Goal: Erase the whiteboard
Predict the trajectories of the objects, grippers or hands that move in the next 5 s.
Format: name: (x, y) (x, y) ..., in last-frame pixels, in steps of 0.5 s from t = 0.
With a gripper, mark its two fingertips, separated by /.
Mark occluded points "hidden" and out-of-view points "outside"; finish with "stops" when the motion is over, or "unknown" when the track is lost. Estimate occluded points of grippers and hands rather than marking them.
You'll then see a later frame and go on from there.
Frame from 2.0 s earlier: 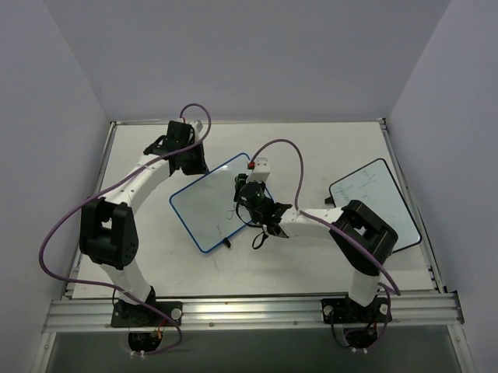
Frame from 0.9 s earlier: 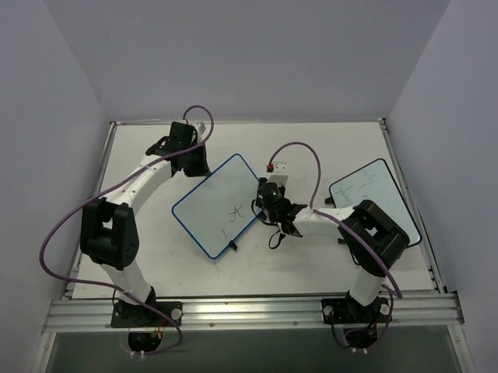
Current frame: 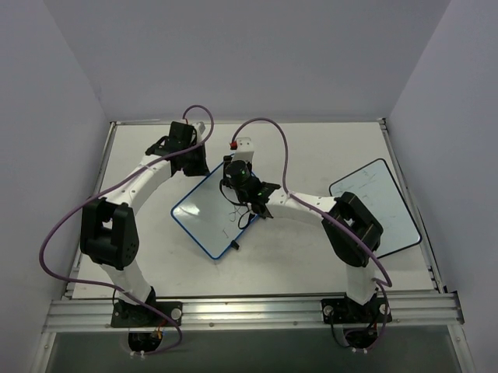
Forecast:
green eraser: hidden hidden hidden hidden (226, 208) (234, 207) (240, 205) (234, 207) (231, 209) (232, 210) (237, 209)
right gripper: (224, 161)/(235, 160) (232, 171)/(243, 171) (237, 191)/(248, 191) (233, 202)/(243, 202) (224, 206)/(235, 205) (229, 206)/(240, 205) (235, 205)/(246, 205) (229, 208)/(240, 208) (226, 211)/(237, 211) (226, 211)/(238, 211) (231, 209)/(243, 210)

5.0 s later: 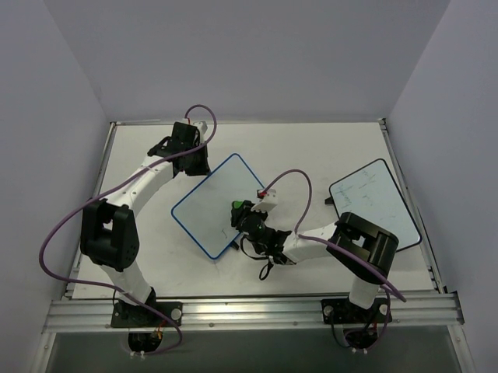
green eraser: (237, 209) (240, 208) (224, 220) (219, 225) (226, 219) (222, 224) (222, 226) (231, 216) (248, 198) (231, 197) (217, 206)
right gripper: (232, 209)/(244, 210) (235, 208)/(246, 209) (218, 221)/(229, 221) (213, 227)/(225, 226) (220, 221)/(232, 220) (216, 225)/(228, 225) (217, 227)/(228, 227) (226, 217)/(238, 217) (243, 199)/(254, 199) (226, 198)/(238, 198) (212, 206)/(223, 205)

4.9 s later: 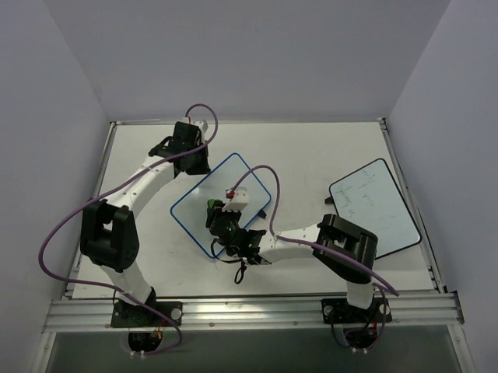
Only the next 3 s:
green eraser: (212, 207) (249, 193) hidden hidden (293, 198) stops
left gripper: (206, 171)/(210, 173) (207, 172)/(211, 174) (207, 172)/(211, 174) (206, 172)/(210, 174) (202, 172)/(207, 174) (199, 168)/(204, 170) (179, 148)/(185, 152)
right gripper: (207, 209)/(219, 207) (245, 189)/(256, 191) (290, 176)/(301, 178) (290, 197)/(300, 197) (283, 198)/(302, 199) (281, 195)/(308, 198) (291, 183)/(317, 189)

